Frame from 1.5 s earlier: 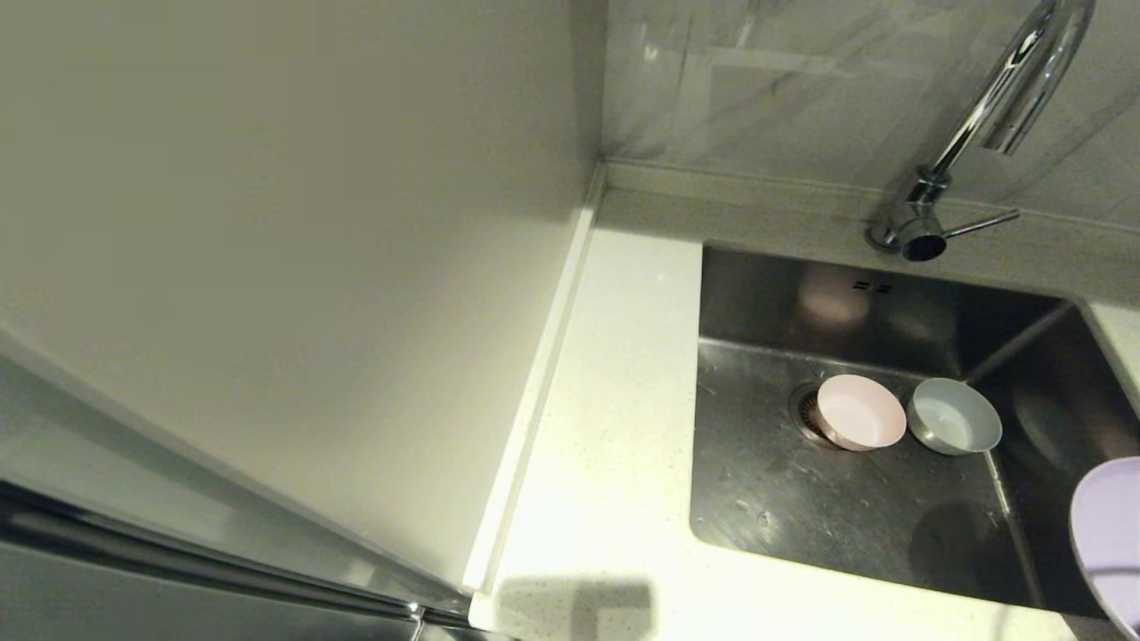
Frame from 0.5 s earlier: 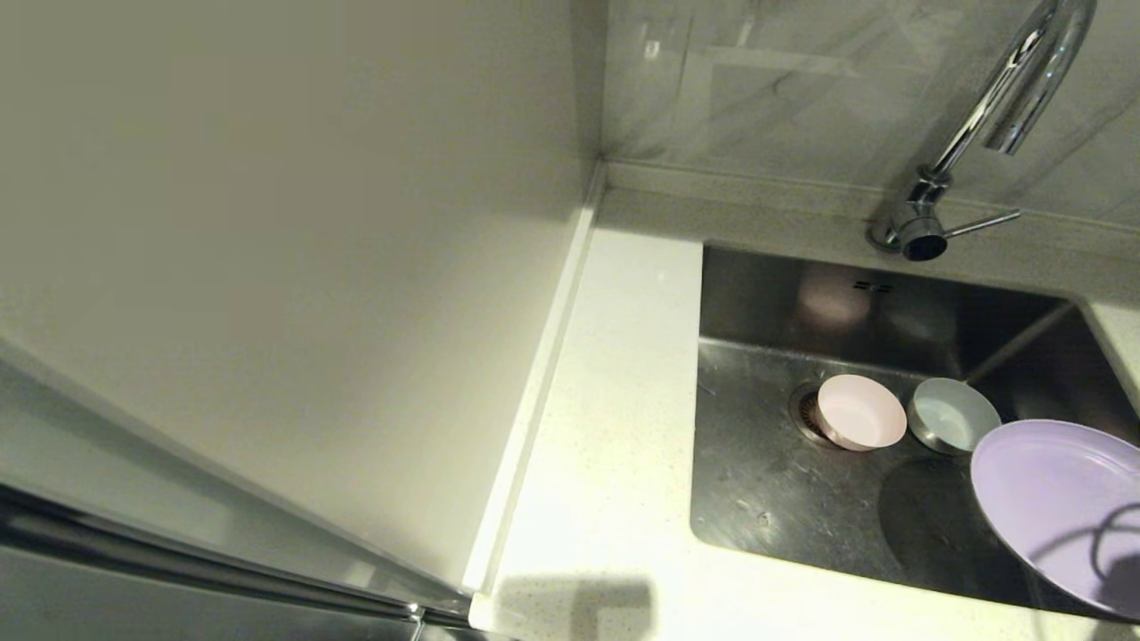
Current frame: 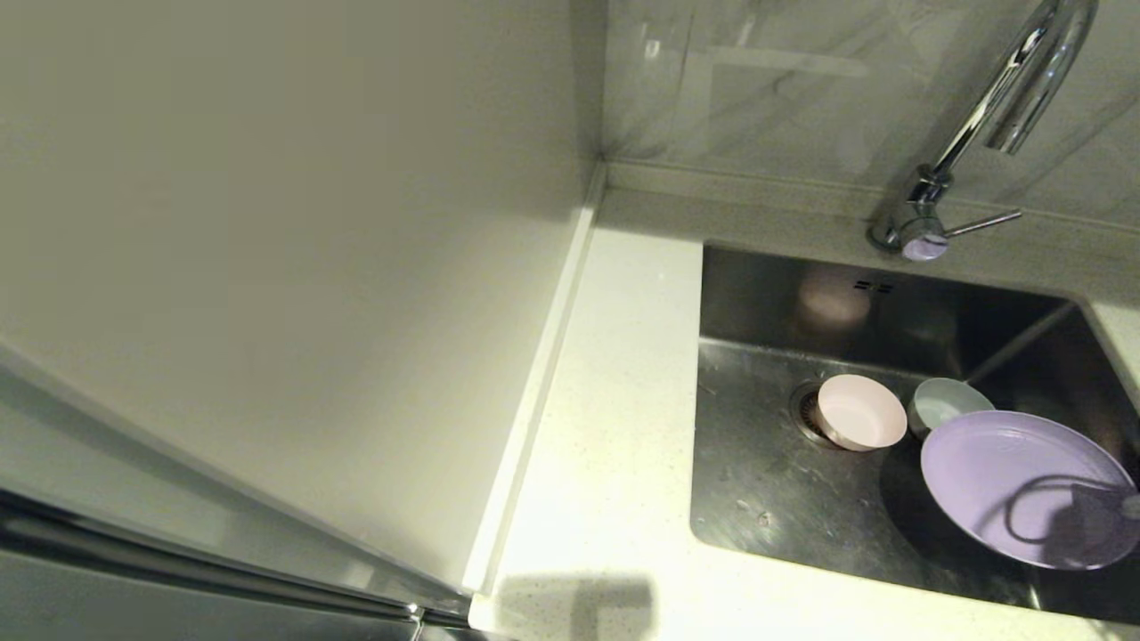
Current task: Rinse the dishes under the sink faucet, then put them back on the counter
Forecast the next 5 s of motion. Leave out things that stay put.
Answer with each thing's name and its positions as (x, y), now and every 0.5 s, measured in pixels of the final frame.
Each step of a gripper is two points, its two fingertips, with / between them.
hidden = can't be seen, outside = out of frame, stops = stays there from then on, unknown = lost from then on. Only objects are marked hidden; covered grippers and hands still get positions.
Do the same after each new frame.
purple plate: (1031, 490) (1011, 490) (990, 490) (980, 488) (962, 500) (934, 513) (921, 518) (910, 522) stops
pink bowl: (860, 413) (850, 406) (840, 398) stops
robot's right gripper: (1138, 519)/outside (1088, 517)/(1091, 518) (1062, 516)/(1065, 516) (1088, 500)/(1090, 501) (1060, 511)/(1062, 512) (1024, 522)/(1026, 523) (994, 526)/(1022, 532) (987, 518)/(1053, 532) (1092, 482)/outside outside outside

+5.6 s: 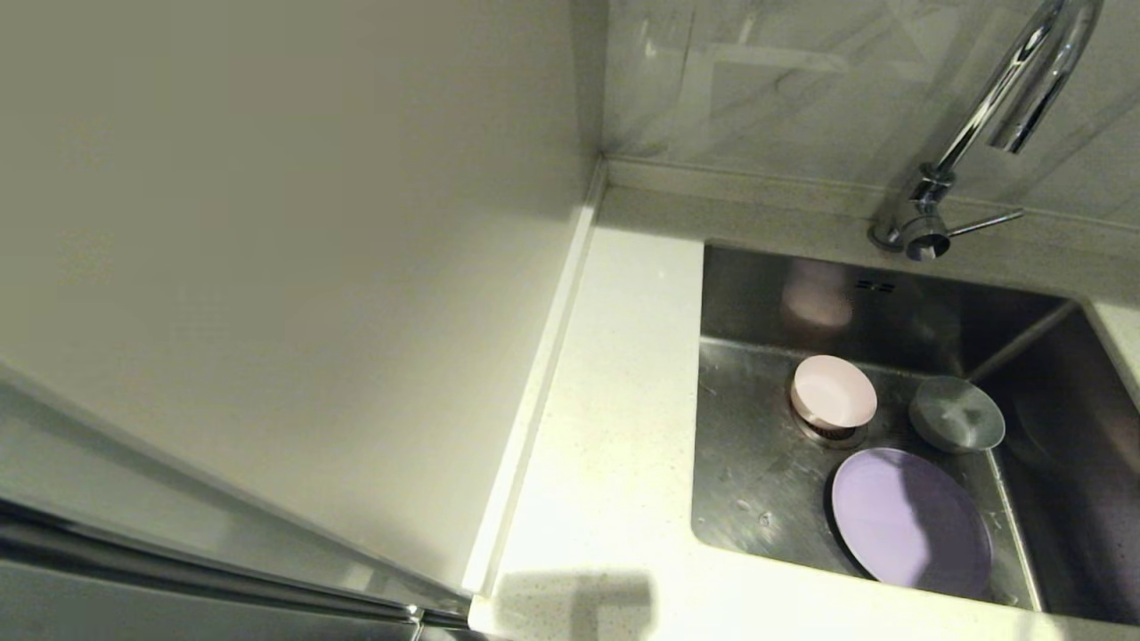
robot's right gripper: outside (1094, 168)/(1096, 170) (1047, 179)/(1049, 180) (1026, 179)/(1028, 180) (1006, 196)/(1008, 196) (1013, 219)/(1015, 219) (1036, 200)/(1038, 201) (1138, 182)/outside outside outside outside

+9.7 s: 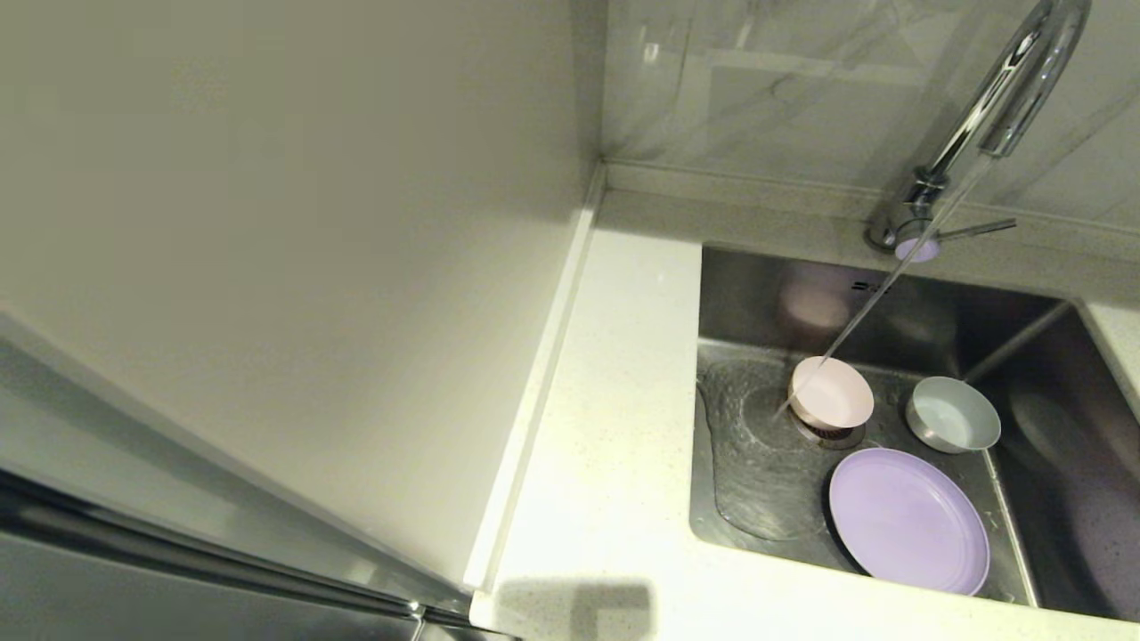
robot's right gripper: outside outside outside outside outside (1114, 241)/(1115, 244) outside (1098, 229)/(1097, 231) (1063, 256)/(1063, 258) (1045, 246)/(1045, 248) (1019, 246)/(1019, 248)

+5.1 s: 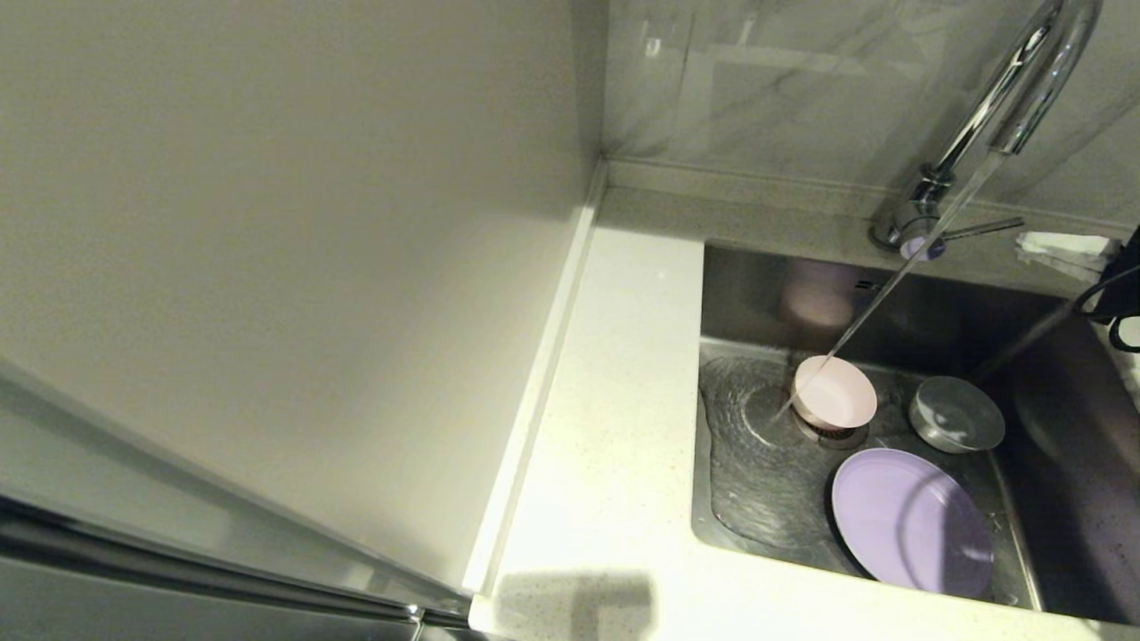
robot's right gripper: (1011, 247)/(1011, 248) (1000, 234)/(1000, 235) (1000, 227)/(1000, 229) (993, 217)/(993, 218) (1047, 209)/(1047, 210) outside outside (1084, 503)/(1087, 503) (999, 407)/(1001, 407) (982, 409)/(984, 409) (981, 416)/(983, 416)

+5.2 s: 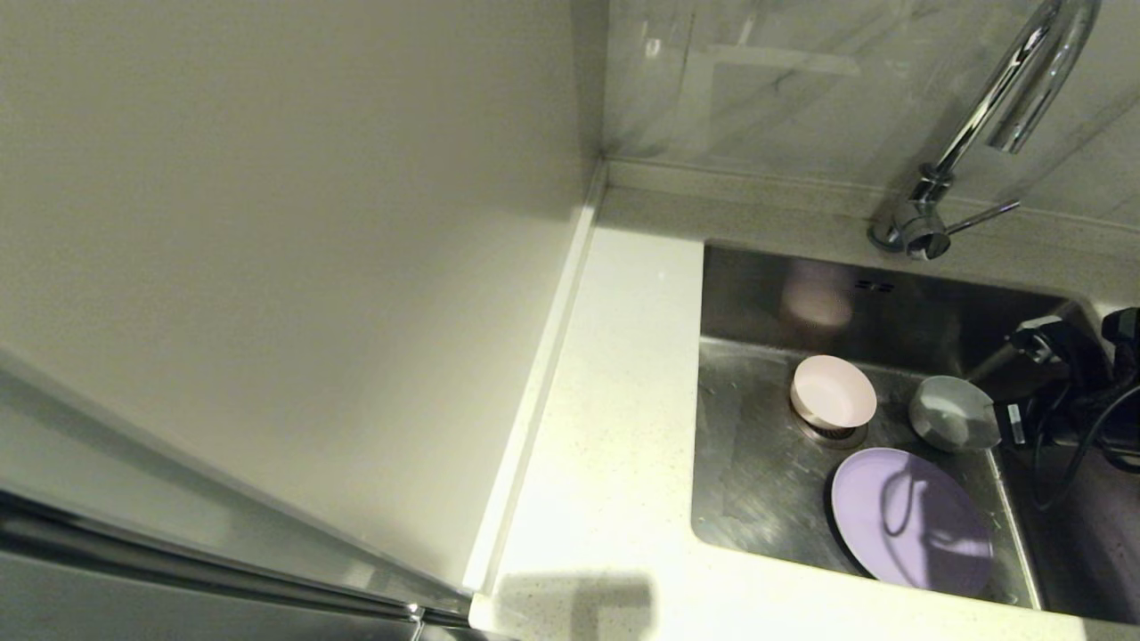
pale green bowl: (955, 415) (955, 415) (955, 415) (955, 415) (955, 415) (955, 415) (955, 415) (955, 415) (973, 411) (996, 406) (1015, 402)
robot's right gripper: (990, 418)/(992, 418) (982, 432)/(983, 431) (954, 400)/(956, 400) (945, 389)/(967, 399) (928, 424)/(976, 421) (897, 429)/(949, 414) (897, 434)/(952, 420) (900, 433)/(956, 420) (920, 431)/(951, 425) (941, 427)/(943, 427) (978, 405)/(980, 405)

